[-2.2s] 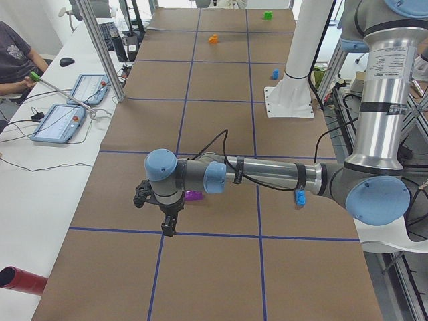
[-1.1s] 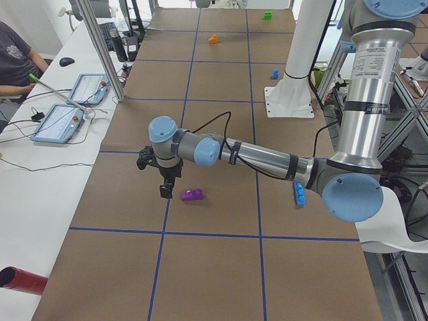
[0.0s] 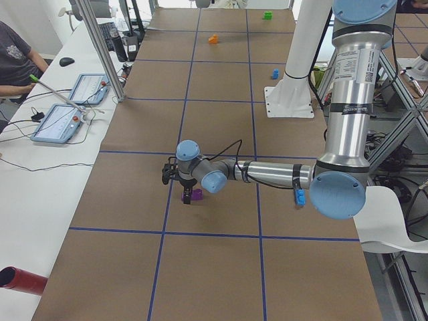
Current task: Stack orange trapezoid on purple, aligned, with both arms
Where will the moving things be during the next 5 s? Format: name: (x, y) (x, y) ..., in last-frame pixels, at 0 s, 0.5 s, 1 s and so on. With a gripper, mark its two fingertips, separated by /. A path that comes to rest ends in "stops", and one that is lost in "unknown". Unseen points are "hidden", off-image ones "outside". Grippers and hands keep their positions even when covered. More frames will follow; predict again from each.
purple trapezoid block: (192, 195) (189, 177) (185, 159) (182, 140) (191, 117) (201, 93) (201, 96) stops
robot's left gripper: (190, 202)/(192, 186) (194, 202)/(195, 192) (192, 183)/(193, 177) (183, 140)/(185, 134) (195, 108)/(199, 104) (201, 95)/(204, 92) (200, 98)/(204, 95) (201, 100)/(204, 97) (200, 98)/(207, 92) (187, 90)/(195, 82) (178, 83)/(187, 75)
robot's right gripper: (213, 4)/outside (213, 4)/outside (211, 3)/outside (210, 3)/outside (210, 4)/outside (209, 4)/outside (209, 4)/outside (209, 4)/outside (209, 4)/outside (208, 8)/(209, 3) (207, 21)/(209, 16)

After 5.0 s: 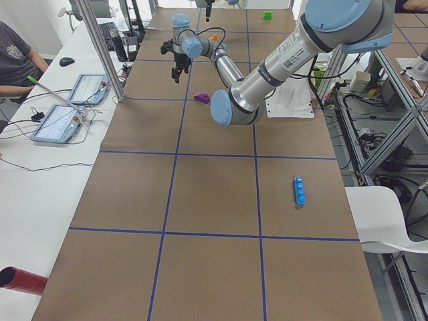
orange trapezoid block: (213, 39) hidden hidden hidden hidden hidden hidden hidden (201, 85) (203, 87) (204, 88)
robot's left gripper: (178, 83)/(186, 74) (177, 82)/(186, 74) (177, 83)/(186, 74) (178, 82)/(186, 74) (178, 82)/(187, 73) (174, 84)/(183, 76) (162, 113)/(174, 104) (155, 146)/(169, 135) (157, 159)/(170, 146) stops
robot's right gripper: (208, 23)/(209, 17) (212, 34)/(212, 28) (214, 40)/(214, 34) (214, 43)/(214, 37) (213, 42)/(213, 40) (203, 40)/(203, 38) (194, 53)/(196, 51) (197, 73)/(200, 70) (199, 89)/(203, 86) (200, 91)/(204, 89) (201, 93)/(206, 90)

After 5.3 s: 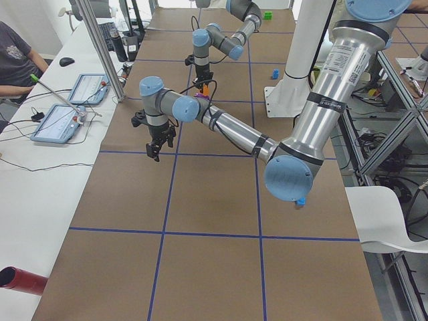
robot's left gripper: (158, 161)/(171, 148) (158, 161)/(171, 148) (158, 161)/(171, 148) (158, 161)/(171, 148) (158, 161)/(171, 148) (158, 162)/(171, 149) (158, 162)/(171, 149) (158, 162)/(171, 149) (158, 161)/(171, 149) (157, 163)/(170, 150) (155, 174)/(168, 159)
robot's right gripper: (202, 93)/(206, 91) (203, 94)/(207, 92) (203, 95)/(207, 92) (204, 95)/(208, 93) (204, 96)/(207, 93) (204, 97)/(207, 94) (204, 98)/(207, 95) (203, 98)/(207, 96) (198, 96)/(208, 90) (193, 71)/(203, 65) (191, 36)/(197, 29)

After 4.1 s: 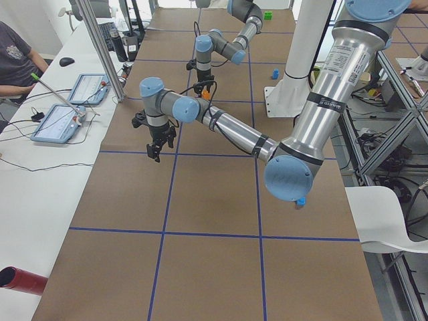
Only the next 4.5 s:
robot's left gripper: (158, 161)/(171, 149) (157, 164)/(170, 151) (155, 176)/(168, 161) (158, 201)/(172, 183) (170, 223)/(182, 202) (173, 227)/(184, 206) (173, 231)/(183, 209) (176, 235)/(185, 213) stops
robot's right gripper: (197, 95)/(208, 89) (193, 67)/(203, 61) (191, 32)/(197, 26) (202, 11)/(203, 4) (208, 6)/(209, 0) (211, 8)/(212, 3) stops

